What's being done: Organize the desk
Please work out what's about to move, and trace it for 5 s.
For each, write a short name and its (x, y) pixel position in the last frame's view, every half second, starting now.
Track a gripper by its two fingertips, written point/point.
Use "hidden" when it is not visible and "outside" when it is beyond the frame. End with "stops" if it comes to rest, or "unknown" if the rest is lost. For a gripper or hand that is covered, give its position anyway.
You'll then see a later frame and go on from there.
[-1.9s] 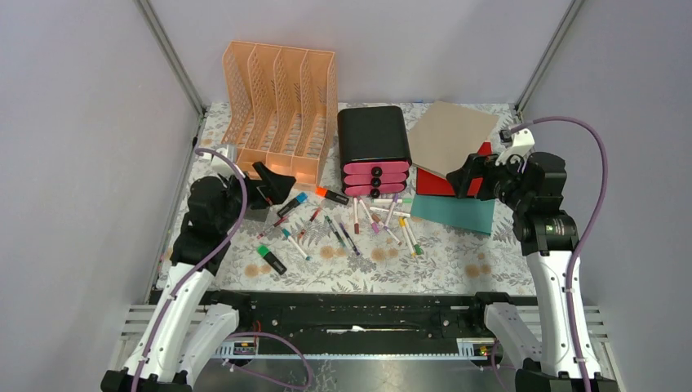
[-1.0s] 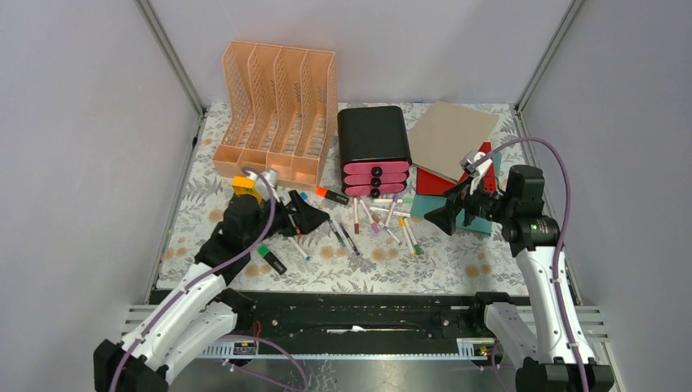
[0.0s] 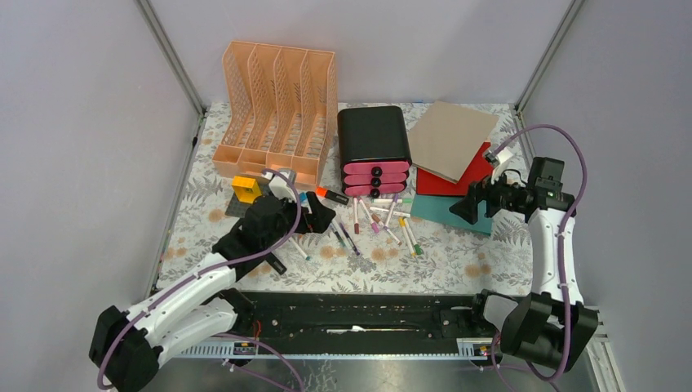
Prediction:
robot's left gripper: (308, 209)/(334, 211) (324, 212)/(346, 215) (346, 237)/(364, 240) (360, 235)/(386, 238) (367, 230)/(397, 236) (351, 214)/(377, 212) (363, 217)/(386, 214) (377, 216)/(404, 219) (370, 207)/(398, 210) (368, 177)/(390, 175) (367, 176)/(384, 175)

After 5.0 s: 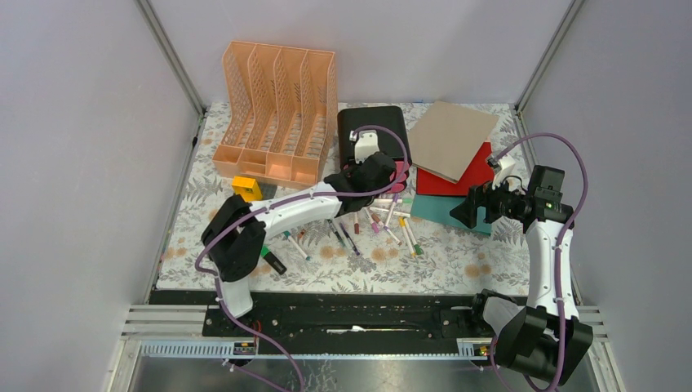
pink top drawer: (375, 149) (375, 149) (375, 149) (377, 169) (377, 175) stops
robot's left gripper: (366, 176)/(383, 175) (369, 170)/(383, 169) (371, 171)/(382, 170) (373, 193)/(384, 193) (374, 200)/(393, 201) (371, 207)/(401, 214) (357, 223)/(383, 236) (335, 239)/(361, 247) (323, 234)/(350, 235) (292, 251)/(321, 243) (265, 263)/(292, 249)

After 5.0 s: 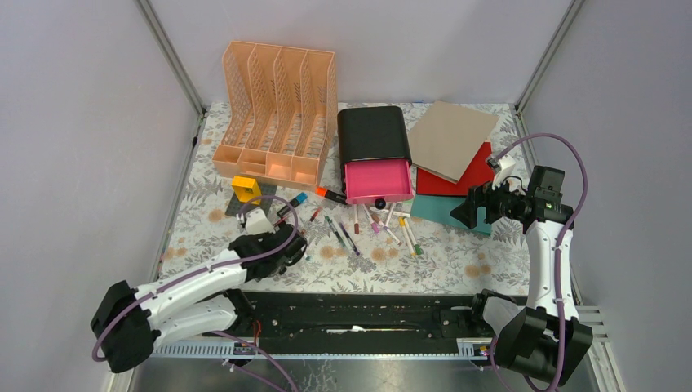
green-capped black highlighter: (271, 259) (271, 259) (271, 259) (273, 259) (282, 258) (306, 233) (339, 208) (375, 182) (381, 187) (379, 199) (379, 202)
robot's left gripper: (265, 264)/(291, 249) (262, 263)/(280, 250) (265, 258)/(276, 251) (268, 256)/(279, 249) (276, 255)/(284, 251) (300, 232)/(307, 230) (347, 182)/(353, 185) (387, 164)/(393, 171) (373, 157)/(393, 176) (342, 140)/(370, 156) (284, 172)/(316, 180)
robot's right gripper: (451, 212)/(473, 200) (451, 212)/(473, 200) (451, 212)/(473, 200) (451, 212)/(473, 200) (450, 212)/(472, 199) (449, 213)/(470, 200) (449, 214)/(469, 200) (449, 214)/(469, 199) (449, 214)/(469, 199) (449, 210)/(467, 190) (399, 197)/(406, 165)

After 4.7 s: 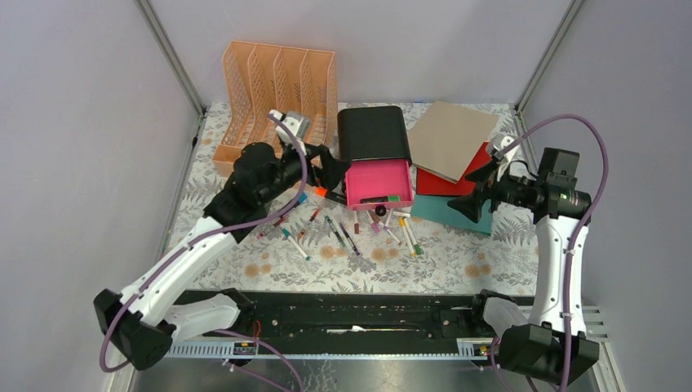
robot's left gripper: (324, 150)/(351, 163) (251, 172)/(287, 175) (203, 181)/(240, 174) (212, 179)/(249, 173) (215, 176)/(251, 171) (217, 174)/(253, 170) stops
robot's right gripper: (447, 202)/(463, 177) (361, 195)/(366, 162) (316, 218)/(321, 188) (324, 210)/(329, 187) (330, 204)/(334, 190) (330, 203)/(332, 196) (324, 207)/(326, 201) (308, 190)/(309, 186) (323, 211)/(327, 195) (329, 211)/(332, 197) (323, 209)/(325, 202)

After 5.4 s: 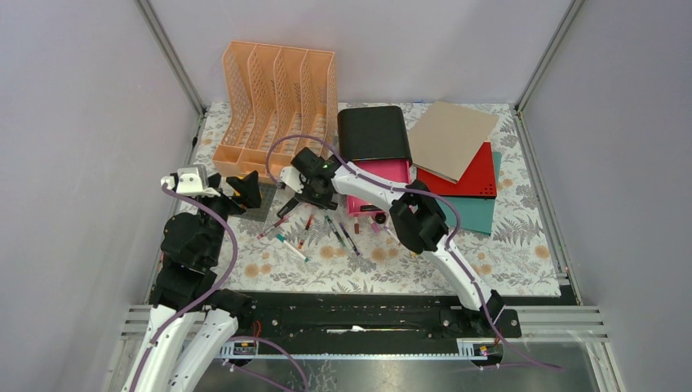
orange-capped black highlighter: (320, 201) (315, 195) (319, 196) (329, 202) (357, 198) (379, 193) (385, 192) stops
robot's left gripper: (221, 173)/(256, 170) (220, 172)/(256, 169) (219, 172)/(254, 169) (219, 172)/(254, 169) (221, 172)/(256, 168) (239, 172)/(273, 171) (277, 196)/(303, 191) (281, 216)/(308, 209) (282, 200)/(309, 196) (287, 202)/(301, 202) (291, 205)/(304, 205)
robot's right gripper: (321, 207)/(323, 199) (317, 201)/(319, 193) (304, 193)/(307, 185) (329, 204)/(331, 195) (370, 199)/(373, 190) (377, 196)/(393, 168) (388, 214)/(402, 183) (394, 220)/(407, 191) stops

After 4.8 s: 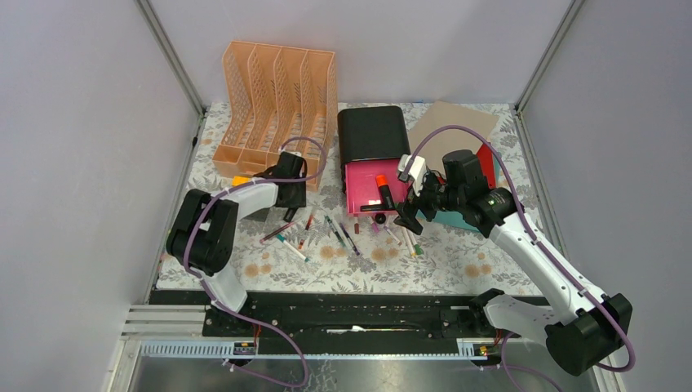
blue-capped black highlighter: (294, 207) (297, 209) (293, 212) (301, 206) (317, 207) (338, 206) (359, 195) (367, 185) stops
robot's left gripper: (290, 204)/(302, 204) (294, 206)/(303, 206) (289, 206)/(298, 206) (297, 202)/(304, 202) (316, 200)/(321, 201) (340, 204)/(345, 207) (359, 187)/(366, 191) (365, 179)/(374, 183) (349, 164)/(380, 178) (328, 186)/(358, 199) (321, 204)/(349, 214)
robot's right gripper: (394, 221)/(407, 191) (394, 221)/(407, 191) (394, 222)/(406, 192) (394, 225)/(404, 195) (395, 225)/(405, 194) (395, 224)/(406, 194) (396, 224)/(406, 193) (396, 224)/(406, 193) (396, 224)/(406, 193) (396, 225)/(405, 194) (395, 235)/(400, 203)

